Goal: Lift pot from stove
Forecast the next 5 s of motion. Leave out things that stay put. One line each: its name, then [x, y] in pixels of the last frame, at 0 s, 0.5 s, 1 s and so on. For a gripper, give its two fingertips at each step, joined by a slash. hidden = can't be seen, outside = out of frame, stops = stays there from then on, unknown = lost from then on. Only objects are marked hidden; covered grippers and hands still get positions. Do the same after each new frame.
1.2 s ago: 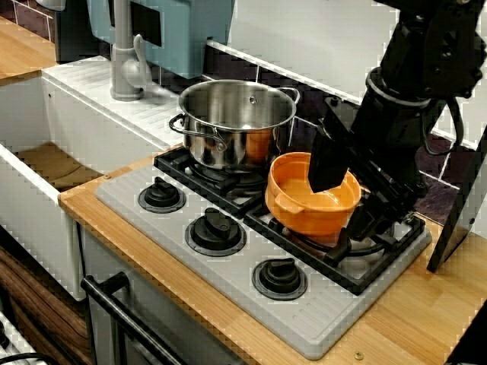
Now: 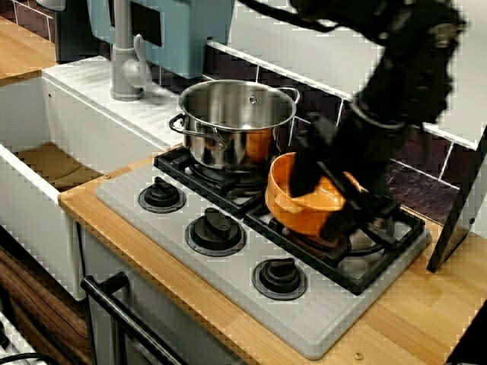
orange pot: [313, 195] [313, 195] [313, 195] [313, 195] [313, 195] [313, 195] [313, 198] [314, 205] [326, 173] [324, 120] [320, 78]
black robot gripper: [298, 193]/[329, 236] [247, 162]/[287, 194] [241, 157]/[286, 184] [246, 158]/[295, 180] [245, 158]/[294, 177] [251, 182]/[297, 198] [257, 188]/[284, 197] [260, 190]/[277, 196] [269, 160]/[289, 163] [266, 111]/[286, 115] [262, 73]/[283, 76]

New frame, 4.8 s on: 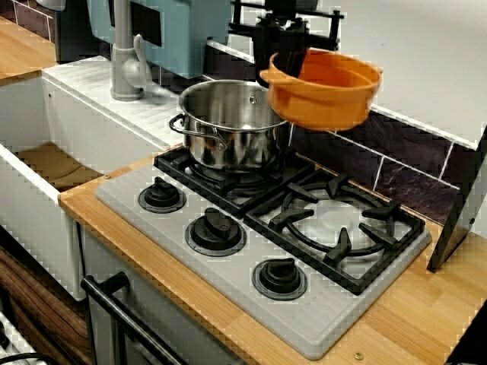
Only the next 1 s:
orange pot: [322, 89] [318, 62] [309, 23]
black robot gripper: [263, 82]/[285, 86] [259, 59]/[281, 61] [248, 24]/[270, 25]

